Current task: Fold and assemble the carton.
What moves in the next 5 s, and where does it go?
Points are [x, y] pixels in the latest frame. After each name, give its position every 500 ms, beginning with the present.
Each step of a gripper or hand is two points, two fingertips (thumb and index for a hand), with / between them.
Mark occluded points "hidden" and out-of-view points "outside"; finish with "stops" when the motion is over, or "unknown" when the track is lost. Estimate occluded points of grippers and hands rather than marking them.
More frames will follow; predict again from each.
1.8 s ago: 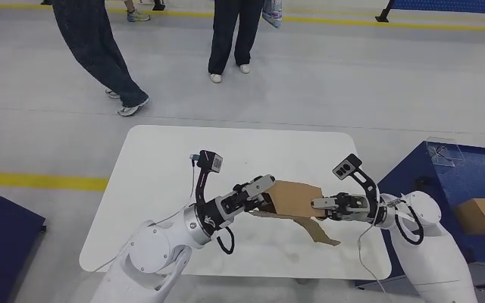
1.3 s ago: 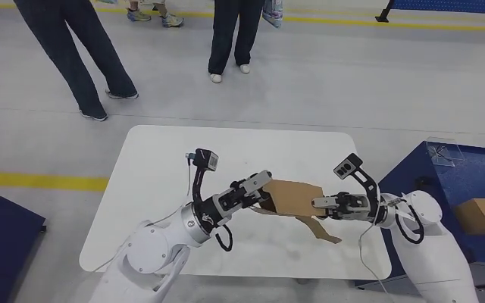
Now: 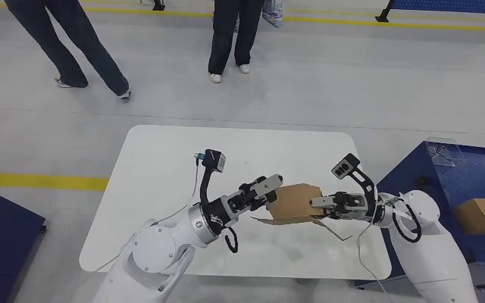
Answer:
brown cardboard carton: [296, 205] [314, 192] [318, 189] [328, 183] [330, 186] [331, 193] [339, 195] [344, 189] [347, 180] [337, 189] [332, 197]
robot's left gripper: [275, 185]/[279, 178] [255, 185]/[243, 170] [255, 185]/[243, 170] [252, 190]/[245, 187] [269, 204]/[274, 199] [271, 205]/[281, 197] [278, 213]/[290, 205] [287, 217]/[301, 210] [260, 197]/[264, 192] [277, 212]/[297, 226] [277, 204]/[301, 207]
robot's right gripper: [309, 203]/[309, 203] [338, 185]/[338, 186] [339, 185]/[338, 186] [359, 169]/[358, 170] [356, 170]/[355, 170] [356, 175]/[356, 175] [363, 175]/[363, 175] [364, 175]/[363, 176] [372, 165]/[372, 165] [359, 176]/[358, 177] [358, 187]/[357, 188]

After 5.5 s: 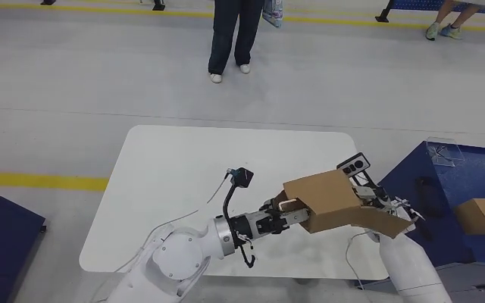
brown cardboard carton: [330, 203] [350, 185] [345, 189] [339, 198] [339, 195] [327, 201] [324, 205] [324, 185] [326, 193] [329, 200] [328, 204]
robot's left gripper: [283, 208]/[309, 213] [270, 204]/[292, 216] [275, 196]/[308, 213] [279, 194]/[310, 208] [275, 194]/[305, 204] [258, 186]/[288, 194] [268, 192]/[301, 203] [234, 176]/[260, 182] [252, 185]/[282, 194] [266, 191]/[298, 204] [274, 197]/[309, 210]
robot's right gripper: [354, 190]/[353, 190] [380, 159]/[379, 159] [370, 170]/[370, 170] [359, 180]/[358, 180] [361, 179]/[360, 179] [348, 186]/[348, 187] [345, 190]/[344, 190] [343, 165]/[343, 165] [341, 170]/[340, 171] [338, 176]/[338, 176] [334, 184]/[334, 184]

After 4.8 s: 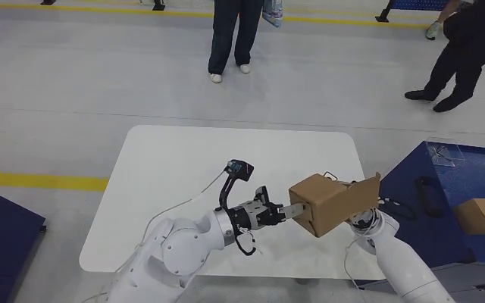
brown cardboard carton: [328, 205] [327, 203] [326, 202] [326, 201] [321, 177] [319, 187] [288, 225] [276, 228] [271, 223] stops
passerby's hand: outside outside [319, 49]/[321, 54] [237, 46]/[240, 51] [136, 39]/[142, 44] [54, 37]/[59, 45] outside outside outside outside outside
robot's left gripper: [271, 194]/[305, 207] [277, 196]/[313, 208] [259, 188]/[291, 196] [250, 192]/[275, 214] [250, 192]/[275, 213] [250, 192]/[275, 213] [250, 192]/[275, 213] [250, 192]/[275, 213] [250, 192]/[275, 213] [250, 192]/[275, 213] [240, 200]/[263, 189]
robot's right gripper: [335, 181]/[335, 182] [333, 185]/[333, 186] [334, 179]/[334, 180] [334, 179]/[334, 180] [321, 145]/[321, 145] [335, 184]/[335, 184] [304, 231]/[304, 231] [283, 226]/[282, 225] [306, 210]/[283, 198] [313, 203]/[290, 191] [342, 177]/[311, 177]

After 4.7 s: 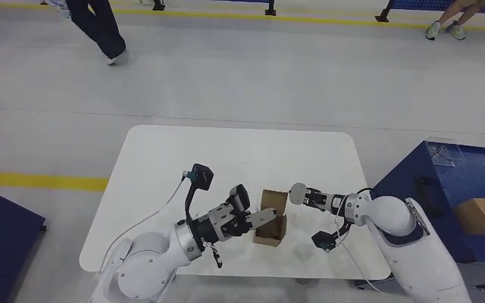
robot's left gripper: [250, 192]/[275, 213] [230, 208]/[256, 192] [221, 224]/[255, 213] [229, 224]/[263, 214] [230, 227]/[264, 217] [232, 225]/[267, 216] [230, 225]/[266, 216] [230, 221]/[265, 212] [214, 198]/[247, 183] [224, 195]/[258, 185] [230, 196]/[263, 185]
robot's right gripper: [313, 203]/[290, 191] [364, 164]/[322, 176] [367, 163]/[319, 184] [339, 181]/[321, 198] [323, 189]/[316, 206] [293, 221]/[321, 213] [279, 228]/[310, 215] [275, 223]/[307, 209] [278, 246]/[305, 223] [270, 254]/[298, 228] [272, 244]/[303, 220]

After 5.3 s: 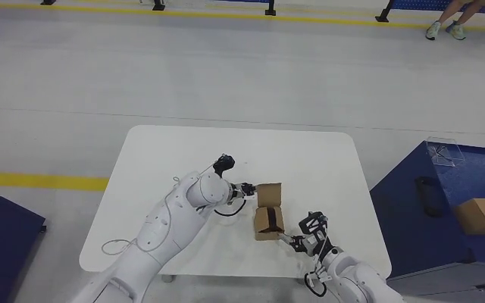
brown cardboard carton: [269, 215] [271, 216] [273, 227] [274, 231] [273, 231] [269, 230] stops
robot's left gripper: [230, 197]/[264, 188] [230, 205]/[264, 197] [234, 215]/[270, 210] [234, 219]/[271, 214] [237, 223]/[274, 220] [235, 221]/[271, 216] [236, 222]/[273, 217] [237, 224]/[274, 219] [238, 226]/[274, 221] stops
robot's right gripper: [277, 236]/[309, 215] [286, 230]/[318, 212] [291, 226]/[324, 209] [288, 235]/[320, 216] [285, 235]/[317, 216] [291, 221]/[322, 207] [286, 232]/[313, 213] [278, 236]/[307, 215] [276, 234]/[306, 214] [276, 234]/[306, 214] [276, 229]/[307, 210]

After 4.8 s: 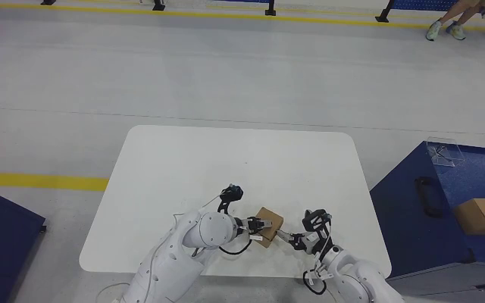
brown cardboard carton: [267, 227] [267, 227] [266, 226] [266, 225] [266, 225] [267, 225] [267, 226] [270, 219] [265, 215] [259, 213] [258, 213]
robot's left gripper: [238, 228]/[274, 222] [237, 227]/[273, 222] [242, 215]/[278, 210] [245, 204]/[287, 217] [248, 215]/[288, 241] [249, 216]/[284, 240] [251, 220]/[279, 239] [253, 216]/[280, 231] [256, 211]/[273, 206] [243, 218]/[262, 203] [234, 195]/[267, 200]
robot's right gripper: [275, 233]/[306, 213] [275, 227]/[307, 208] [274, 226]/[306, 209] [297, 203]/[329, 198] [300, 204]/[331, 200] [300, 204]/[331, 200] [300, 204]/[331, 200] [300, 203]/[331, 199] [317, 193]/[344, 195] [307, 197]/[336, 197] [306, 198]/[335, 197]

